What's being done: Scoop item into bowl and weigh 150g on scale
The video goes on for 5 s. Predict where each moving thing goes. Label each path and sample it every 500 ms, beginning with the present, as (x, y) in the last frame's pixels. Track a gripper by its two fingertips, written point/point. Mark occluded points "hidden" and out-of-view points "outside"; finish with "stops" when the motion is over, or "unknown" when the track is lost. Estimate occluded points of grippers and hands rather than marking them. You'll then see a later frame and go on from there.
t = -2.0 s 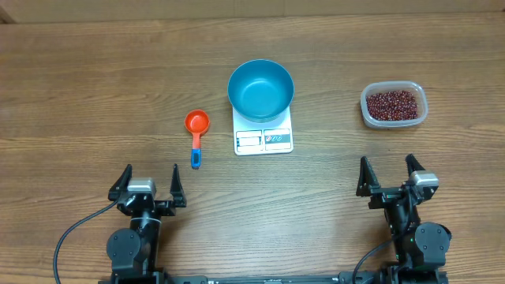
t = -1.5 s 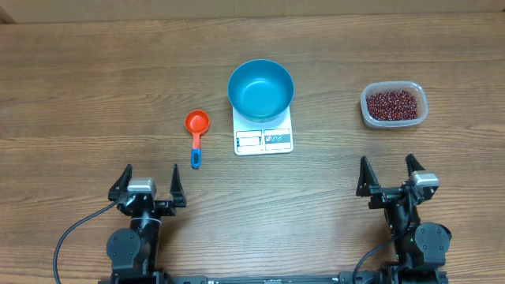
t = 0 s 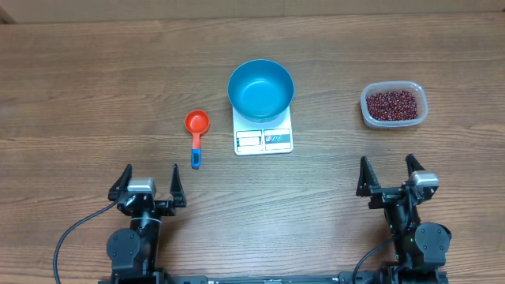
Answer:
robot's left gripper: (132, 166)/(175, 166) (132, 166)/(175, 166) (132, 169)/(175, 169) (128, 155)/(172, 155) (128, 134)/(171, 133) (135, 135)/(175, 133) (145, 135)/(182, 132) (163, 130)/(198, 130) (163, 121)/(197, 122) stops

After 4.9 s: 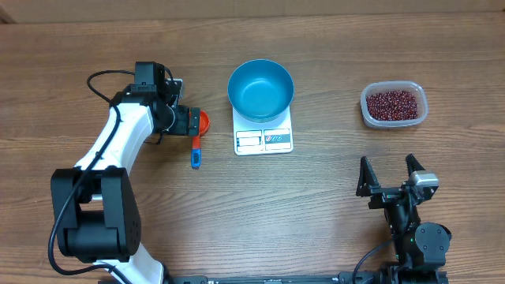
red scoop with blue handle: (196, 133) (196, 133) (196, 133) (196, 134) (196, 138) (194, 136) (190, 135) (186, 125) (182, 110) (173, 111) (175, 117)
robot's left gripper: (163, 124)/(197, 125) (163, 124)/(197, 125) (161, 119)/(196, 122) (165, 128)/(198, 130) (169, 126)/(195, 127) (179, 127)/(185, 127) (183, 126)/(183, 126) (178, 113)/(178, 113) (168, 100)/(168, 100) (150, 107)/(151, 107) (151, 118)/(151, 118)

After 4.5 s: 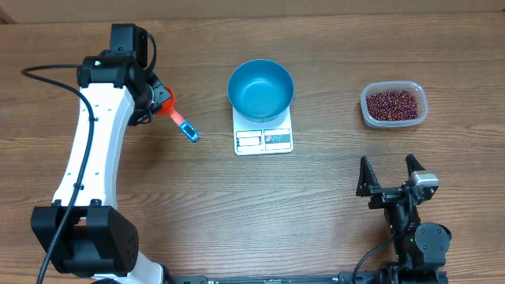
red scoop with blue handle: (172, 111) (176, 118) (185, 122) (196, 124) (200, 123) (200, 122) (200, 122) (214, 122) (230, 118) (240, 112) (244, 111)
robot's left gripper: (150, 108)/(150, 108) (151, 118)/(151, 118) (164, 120)/(165, 120) (175, 124)/(175, 124) (177, 126)/(177, 126) (177, 126)/(177, 126) (177, 126)/(177, 126) (180, 126)/(180, 126) (209, 126)/(209, 126) (216, 122)/(216, 122) (219, 120)/(219, 120)
robot's right gripper: (363, 159)/(405, 156) (363, 159)/(405, 156) (363, 159)/(405, 156) (363, 159)/(405, 156) (363, 159)/(405, 156) (363, 159)/(405, 156) (363, 159)/(405, 156) (363, 159)/(405, 156) (363, 159)/(405, 156) (361, 162)/(393, 164) (350, 119)/(375, 124)

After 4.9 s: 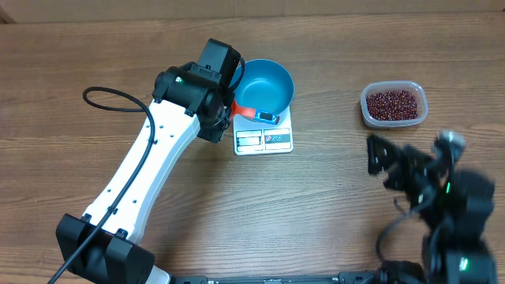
red scoop with blue handle: (241, 110) (253, 113) (264, 115) (270, 117) (273, 119) (276, 123) (311, 125) (348, 127) (360, 128) (365, 129) (365, 129)
robot's left gripper: (217, 120)/(218, 120) (226, 122)/(226, 121) (243, 125)/(243, 124) (253, 130)/(253, 129) (253, 129)/(254, 127) (228, 144)/(247, 106) (193, 116)/(228, 92) (228, 101)/(228, 101) (258, 112)/(258, 113) (265, 130)/(265, 130) (268, 136)/(268, 136)
robot's right gripper: (367, 135)/(398, 143) (317, 118)/(322, 123) (293, 122)/(298, 127) (294, 122)/(297, 124) (297, 122)/(297, 123) (298, 126)/(298, 126) (322, 128)/(322, 128) (364, 135)/(364, 135) (372, 136)/(372, 136) stops

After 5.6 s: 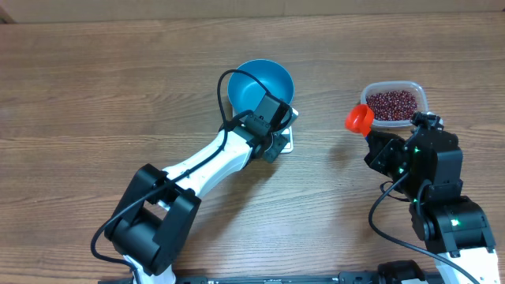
robot's left gripper: (270, 138)/(270, 138) (270, 138)/(271, 138) (267, 136)/(267, 136) (269, 137)/(269, 137) (270, 136)/(270, 136) (266, 136)/(267, 136) (259, 138)/(266, 143) (240, 124)/(273, 148) (217, 110)/(255, 132) (210, 106)/(249, 127) (211, 107)/(250, 127)

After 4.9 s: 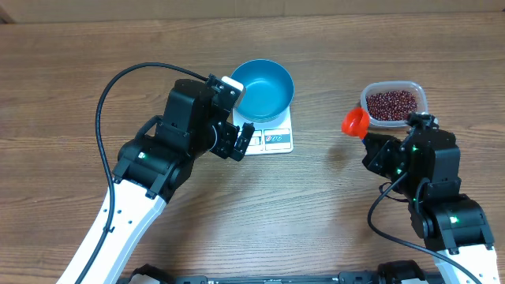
red scoop with blue handle: (362, 132) (368, 124) (404, 104) (423, 95) (422, 94) (417, 97) (409, 102) (402, 106) (396, 109) (397, 112) (397, 114)
robot's right gripper: (368, 139)/(368, 139) (373, 130)/(373, 130) (397, 105)/(397, 105) (425, 96)/(425, 96) (420, 92)/(420, 92) (412, 101)/(412, 101) (405, 107)/(405, 107) (394, 112)/(394, 112) (386, 113)/(386, 113) (396, 114)/(396, 114) (399, 118)/(399, 118)

